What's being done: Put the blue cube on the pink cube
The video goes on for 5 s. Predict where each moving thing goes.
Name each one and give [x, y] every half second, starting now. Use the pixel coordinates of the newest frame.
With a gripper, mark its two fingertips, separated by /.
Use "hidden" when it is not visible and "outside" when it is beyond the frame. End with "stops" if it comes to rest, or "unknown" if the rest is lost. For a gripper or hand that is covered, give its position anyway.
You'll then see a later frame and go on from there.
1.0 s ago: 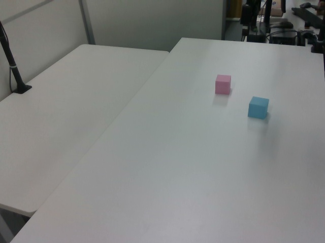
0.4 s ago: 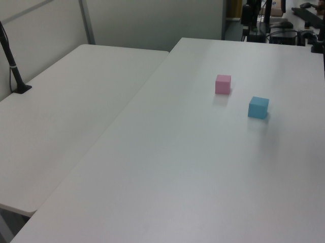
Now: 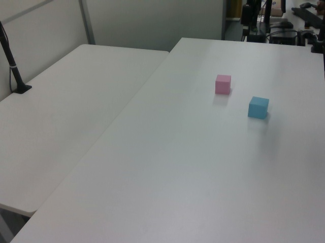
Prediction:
blue cube: [258, 108] [258, 108] [258, 108] [258, 108] [258, 108] [258, 108] [258, 108] [258, 106] [255, 99] [249, 75] [235, 66]
gripper: [253, 26]/[246, 36] [253, 26]/[246, 36] [264, 29]/[266, 39] [271, 52]/[274, 63] [266, 72]/[268, 83] [263, 86]/[261, 98] [260, 94]/[258, 107] [261, 99]/[258, 112] [258, 101]/[256, 109] [255, 65]/[255, 71] [237, 62]/[236, 67]

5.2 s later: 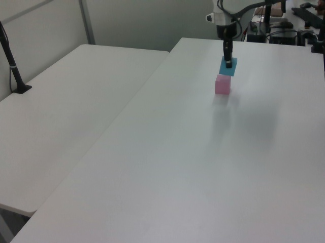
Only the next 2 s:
blue cube: [228, 66] [223, 70] stops
gripper: [230, 63]/[230, 68] [225, 67]/[224, 73] [226, 64]/[224, 72] [229, 49]/[223, 59] [253, 25]/[245, 32]

